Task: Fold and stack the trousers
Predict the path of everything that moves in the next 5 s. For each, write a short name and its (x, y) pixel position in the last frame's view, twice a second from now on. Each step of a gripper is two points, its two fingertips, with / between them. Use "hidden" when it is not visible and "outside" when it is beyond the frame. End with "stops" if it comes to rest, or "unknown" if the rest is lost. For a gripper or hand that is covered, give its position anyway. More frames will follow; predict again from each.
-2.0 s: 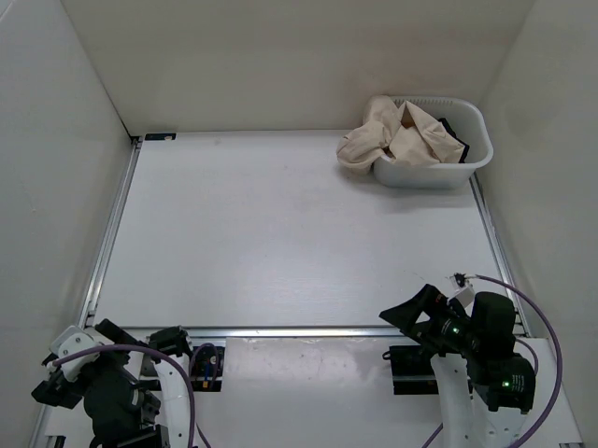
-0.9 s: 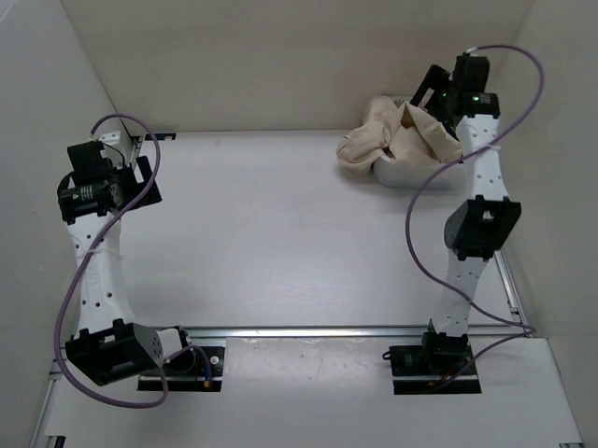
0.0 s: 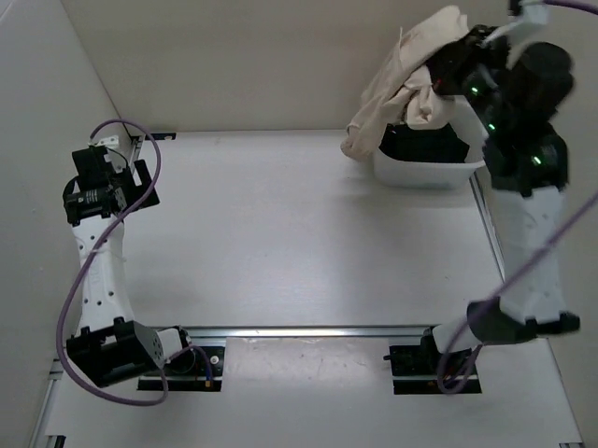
beige trousers: (407, 79) (348, 171) (318, 208) (312, 215) (311, 213) (293, 213) (259, 212) (253, 230) (253, 230) (257, 230) (272, 231)
robot's left gripper: (119, 206)/(153, 197) (114, 202)/(150, 193) (123, 216)/(157, 207) (188, 220)/(214, 221) (223, 205)/(239, 208) (191, 211)/(191, 211) (172, 125)/(172, 125) (190, 198)/(218, 200) (148, 298)/(180, 295) (147, 311)/(147, 311) (94, 193)/(94, 193)
robot's right gripper: (430, 47)/(430, 47) (368, 65)/(368, 65) (236, 231)/(256, 221) (341, 241)/(367, 242) (346, 249)/(356, 254) (356, 216)/(356, 216) (374, 168)/(374, 168) (371, 191)/(393, 204) (354, 249)/(374, 261) (367, 267)/(367, 267) (423, 252)/(423, 252)

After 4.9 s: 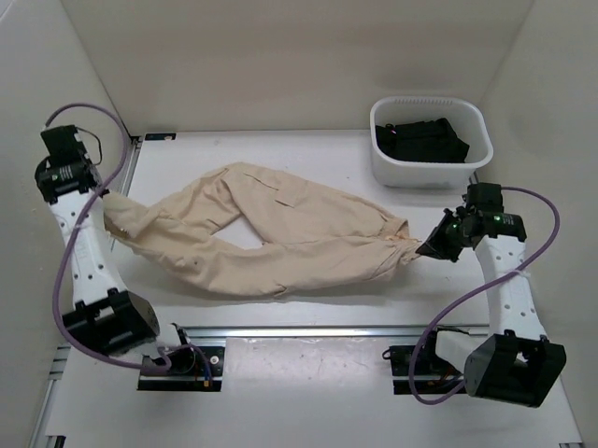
beige trousers: (269, 233) (285, 222) (286, 225) (294, 230) (309, 240) (313, 243) (311, 243) (277, 257) (274, 280) (269, 267) (269, 267)
robot's left gripper: (88, 200)/(88, 200) (148, 195)/(148, 195) (96, 241)/(96, 241) (142, 222)/(170, 221) (123, 244)/(155, 237) (99, 250)/(131, 237) (104, 256)/(136, 243) (103, 259)/(135, 245) (130, 233)/(162, 225) (253, 211)/(279, 227) (337, 242)/(355, 267)
robot's right gripper: (418, 251)/(418, 251) (439, 227)/(439, 227) (444, 220)/(444, 220) (425, 233)/(425, 233) (393, 214)/(427, 219) (237, 256)/(255, 234) (244, 260)/(244, 260) (246, 218)/(246, 218) (337, 210)/(337, 210) (307, 185)/(330, 191) (412, 220)/(438, 240)

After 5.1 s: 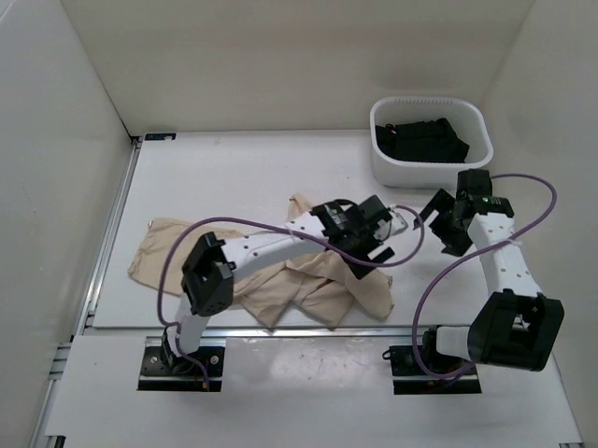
beige trousers: (269, 267) (268, 266) (263, 259) (251, 258) (238, 258) (254, 209) (280, 248) (283, 253) (278, 252) (275, 237) (288, 257)
robot's left gripper: (346, 248)/(363, 274) (353, 296)/(353, 297) (308, 172)/(308, 172) (172, 190)/(172, 190) (136, 185)/(136, 185) (134, 149)/(134, 149) (145, 271)/(145, 271) (133, 293)/(133, 293) (130, 293)/(130, 293) (108, 223)/(108, 223) (111, 294)/(137, 281)
robot's right gripper: (416, 228)/(442, 249) (436, 239)/(460, 264) (418, 250)/(442, 271) (350, 245)/(374, 259) (332, 258)/(332, 258) (376, 164)/(376, 164) (386, 279)/(412, 294) (400, 238)/(423, 258) (401, 230)/(401, 230) (440, 230)/(440, 230) (442, 277)/(442, 277)

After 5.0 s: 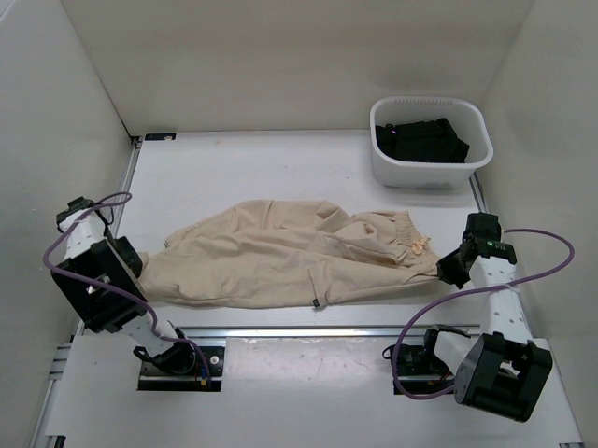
beige trousers: (288, 257) (280, 267) (280, 267) (289, 277) (287, 278) (286, 279) (280, 272) (290, 262) (297, 278) (297, 278) (291, 269)
robot's left gripper: (111, 294)/(137, 281) (104, 316)/(126, 297) (119, 340)/(137, 320) (106, 333)/(125, 313) (146, 241)/(171, 234) (194, 250)/(216, 250) (190, 230)/(190, 230) (157, 213)/(157, 213) (128, 224)/(128, 224) (136, 233)/(136, 233) (109, 219)/(109, 219)
robot's right gripper: (442, 277)/(442, 277) (462, 265)/(462, 265) (461, 266)/(461, 266) (476, 281)/(492, 309) (451, 231)/(472, 251) (418, 226)/(436, 245) (427, 236)/(427, 236) (451, 238)/(451, 238) (467, 240)/(467, 240) (471, 241)/(471, 241) (460, 241)/(460, 241)

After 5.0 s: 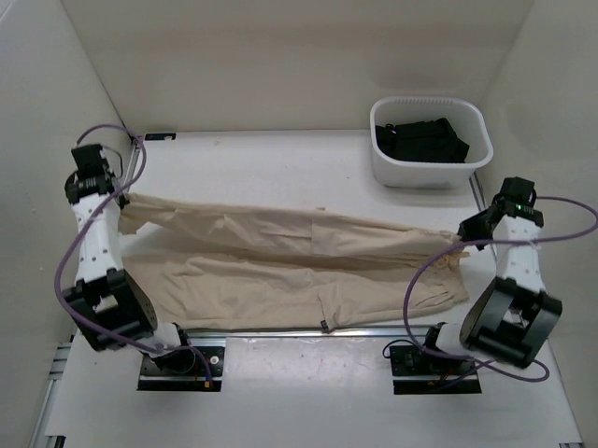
beige trousers: (292, 268) (284, 287) (279, 288) (281, 293) (280, 294) (270, 292) (268, 292) (268, 292) (267, 291) stops
robot's left gripper: (110, 210)/(110, 210) (115, 321)/(115, 321) (82, 258)/(82, 257) (101, 317)/(107, 312) (104, 328)/(108, 325) (73, 271)/(74, 270) (85, 280)/(86, 280) (86, 283)/(87, 283) (82, 274)/(82, 274) (81, 227)/(81, 227) (110, 315)/(110, 315)
robot's right gripper: (460, 237)/(460, 237) (453, 294)/(453, 294) (457, 261)/(457, 261) (456, 280)/(474, 307) (418, 255)/(424, 260) (384, 278)/(408, 287) (386, 295)/(417, 309) (391, 293)/(411, 321) (409, 306)/(409, 306) (434, 242)/(434, 242) (435, 289)/(435, 289)

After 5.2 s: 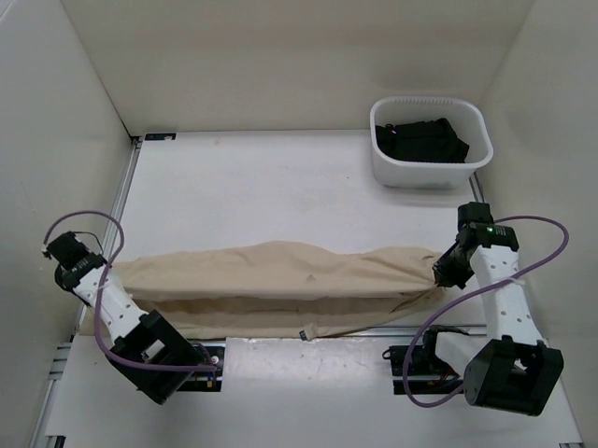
beige trousers: (266, 290) (271, 291) (271, 291) (281, 291) (291, 290) (291, 290) (290, 291) (288, 291) stops
robot's left gripper: (94, 299)/(94, 299) (86, 327)/(103, 310) (70, 299)/(90, 280) (148, 321)/(172, 315) (131, 257)/(160, 252) (116, 276)/(130, 269) (146, 291)/(148, 290) (116, 271)/(116, 271) (92, 284)/(121, 271) (105, 331)/(129, 315) (122, 324)/(122, 324)
robot's right gripper: (439, 284)/(439, 284) (422, 307)/(443, 325) (430, 279)/(433, 281) (437, 293)/(437, 293) (467, 280)/(467, 280) (472, 276)/(472, 276) (471, 274)/(471, 274) (472, 274)/(472, 274) (466, 272)/(469, 274) (451, 252)/(473, 267) (444, 267)/(464, 281)

